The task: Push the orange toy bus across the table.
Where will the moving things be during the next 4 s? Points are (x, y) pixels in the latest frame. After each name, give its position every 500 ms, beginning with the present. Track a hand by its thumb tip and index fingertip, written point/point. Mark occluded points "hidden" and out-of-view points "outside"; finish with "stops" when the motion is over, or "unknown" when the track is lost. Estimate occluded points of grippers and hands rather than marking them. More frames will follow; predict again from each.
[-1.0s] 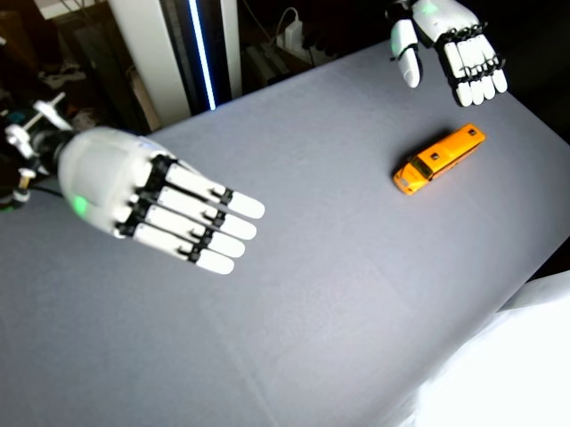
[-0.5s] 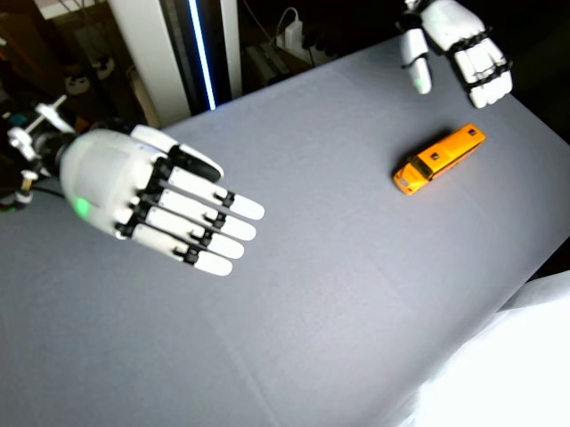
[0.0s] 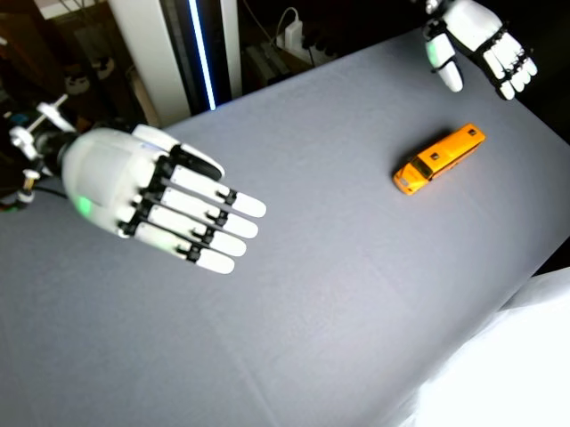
orange toy bus: (439, 159) (439, 159) (439, 159) (429, 166) (389, 192) (342, 223) (293, 254) (252, 283) (221, 303)
left robot hand: (222, 175)/(263, 210) (224, 175)/(265, 207) (226, 174)/(268, 204) (227, 173)/(269, 202) (224, 168)/(267, 194) (220, 163)/(264, 185) (216, 151)/(261, 166) (207, 136)/(261, 150) (203, 132)/(258, 145)
right robot hand: (457, 88)/(509, 97) (443, 106)/(487, 120) (437, 113)/(480, 126) (429, 123)/(473, 138) (422, 112)/(473, 126) (417, 95)/(475, 109) (409, 74)/(474, 83) (410, 65)/(475, 73) (409, 68)/(470, 74)

